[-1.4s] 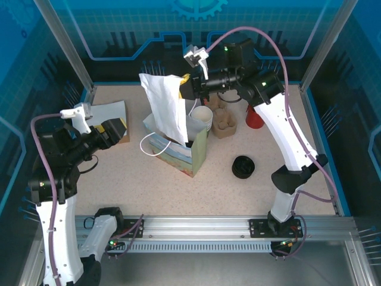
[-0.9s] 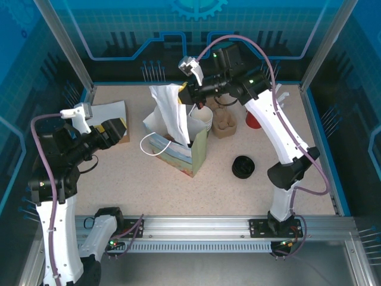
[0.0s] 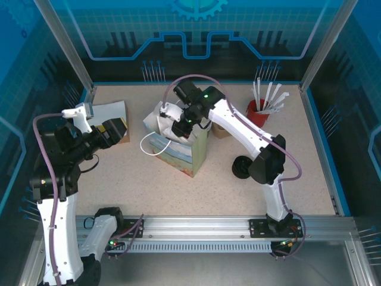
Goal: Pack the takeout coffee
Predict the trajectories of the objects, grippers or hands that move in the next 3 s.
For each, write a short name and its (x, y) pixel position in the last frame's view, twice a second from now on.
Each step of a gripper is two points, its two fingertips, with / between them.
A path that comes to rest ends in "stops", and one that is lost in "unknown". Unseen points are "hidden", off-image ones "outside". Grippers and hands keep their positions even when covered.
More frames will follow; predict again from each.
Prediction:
robot's left gripper: (110, 125)/(124, 120) (110, 125)/(124, 120) (108, 135)/(126, 126) (104, 151)/(124, 142) (107, 151)/(127, 145) (111, 144)/(131, 139) (127, 135)/(146, 135)
robot's right gripper: (174, 134)/(174, 133) (174, 132)/(178, 122) (210, 116)/(225, 100) (257, 143)/(282, 140) (261, 147)/(283, 150) (252, 133)/(272, 133) (249, 133)/(270, 131)

